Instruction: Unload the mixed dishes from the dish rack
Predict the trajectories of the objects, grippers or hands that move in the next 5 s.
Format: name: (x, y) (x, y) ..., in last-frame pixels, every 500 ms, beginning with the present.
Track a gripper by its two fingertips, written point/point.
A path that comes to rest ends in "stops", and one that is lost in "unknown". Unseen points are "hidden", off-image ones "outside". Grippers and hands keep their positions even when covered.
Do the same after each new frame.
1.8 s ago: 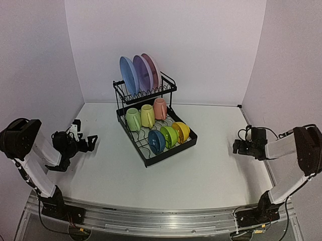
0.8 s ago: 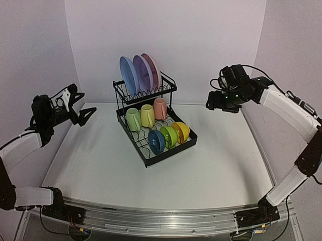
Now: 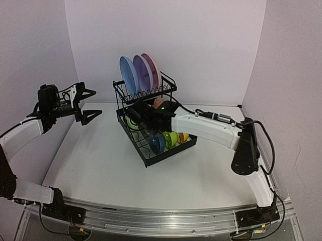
blue bowl: (156, 142) (156, 142) (156, 142) hidden hidden hidden (153, 133) (155, 127) hidden (212, 104) (217, 121)
robot's left gripper: (95, 93)/(101, 111) (95, 95)/(101, 113) (95, 96)/(102, 112) (96, 96)/(102, 112) (96, 96)/(102, 113) (96, 96)/(102, 112) (96, 96)/(102, 112) (97, 99)/(102, 116) stops
robot's right gripper: (149, 131)/(161, 124) (154, 136)/(161, 128) (156, 134)/(159, 129) (157, 131)/(158, 130) (157, 130)/(157, 129) (154, 129)/(154, 128) (149, 126)/(149, 125) (150, 115)/(150, 114) (156, 98)/(157, 97) (211, 100)/(212, 100) (230, 123)/(231, 124)

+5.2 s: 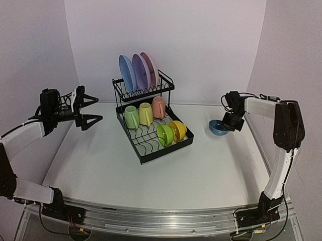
blue bowl: (219, 128) (220, 133) (220, 135) (220, 135) (220, 135) (220, 135) hidden hidden hidden hidden hidden
green bowl: (166, 135) (166, 135) (166, 135) (166, 135) (166, 135) (166, 135) (166, 135) (166, 135) (166, 135) (166, 134) (165, 127)
robot's right gripper: (229, 129)/(229, 129) (229, 133)/(230, 133) (224, 132)/(233, 135) (193, 106)/(207, 106) (162, 124)/(173, 117) (162, 130)/(170, 121) (165, 127)/(169, 121) (166, 124)/(166, 123) (165, 124)/(166, 123) (163, 122)/(163, 122) (162, 117)/(162, 116)

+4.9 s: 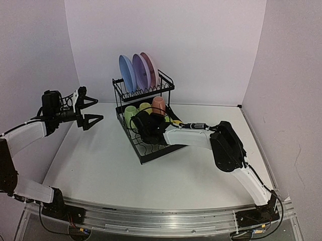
green bowl: (165, 127) hidden (164, 121) (191, 109) (228, 123) (221, 131) stops
robot's right gripper: (162, 117)/(162, 117) (158, 116)/(158, 115) (167, 112)/(168, 112) (199, 105)/(200, 105) (236, 124)/(237, 125) (230, 131)/(231, 132) (229, 130)/(229, 131) (226, 131)/(231, 133) (223, 131)/(232, 134) (194, 107)/(209, 106) (168, 126)/(178, 117)

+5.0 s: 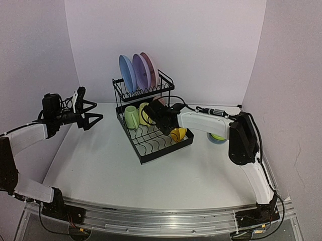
yellow bowl: (178, 131) (178, 131) (178, 131) (177, 129) (176, 124) hidden (211, 107) (223, 123) (222, 128) stops
robot's right gripper: (169, 126)/(178, 116) (174, 127)/(179, 118) (179, 122)/(180, 120) (178, 120)/(179, 119) (173, 113)/(173, 112) (178, 109)/(178, 107) (214, 101)/(216, 101) (231, 127)/(232, 128) (229, 131)/(230, 132) (224, 129)/(231, 133) (222, 135)/(230, 140)

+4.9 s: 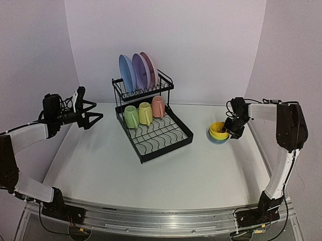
robot's left gripper: (95, 104)/(102, 115) (95, 104)/(102, 115) (95, 104)/(102, 115) (95, 104)/(102, 115) (95, 104)/(102, 115) (95, 104)/(102, 115) (94, 75)/(101, 90) (106, 56)/(113, 72) (115, 43)/(118, 59) (125, 51)/(124, 63) (126, 55)/(125, 62)
robot's right gripper: (223, 132)/(231, 137) (219, 134)/(227, 139) (224, 131)/(233, 135) (217, 127)/(227, 128) (219, 123)/(229, 122) (199, 113)/(209, 111) (167, 71)/(179, 71) (136, 79)/(149, 76) (146, 85)/(158, 81) (146, 87)/(159, 84) (148, 88)/(161, 84)

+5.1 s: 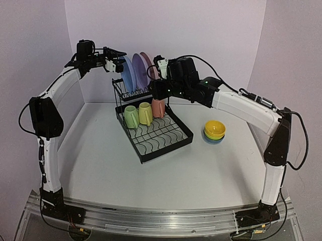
blue plate: (128, 74) (128, 73) (128, 73) (129, 69) (126, 57) (108, 56) (100, 112) (102, 143) (103, 154) stops
robot's left gripper: (126, 55)/(125, 61) (125, 55)/(125, 57) (125, 55)/(125, 56) (125, 50)/(125, 51) (117, 41)/(117, 42) (85, 28)/(86, 28) (81, 126)/(81, 126) (84, 153)/(85, 153) (82, 157)/(87, 155) (76, 119)/(85, 117) (82, 101)/(91, 101)
robot's right gripper: (148, 88)/(161, 84) (151, 85)/(164, 81) (152, 86)/(164, 81) (152, 86)/(164, 81) (152, 86)/(165, 82) (156, 86)/(169, 82) (159, 91)/(172, 87) (160, 90)/(173, 87) (159, 83)/(171, 81) (148, 63)/(160, 62) (134, 78)/(144, 72)

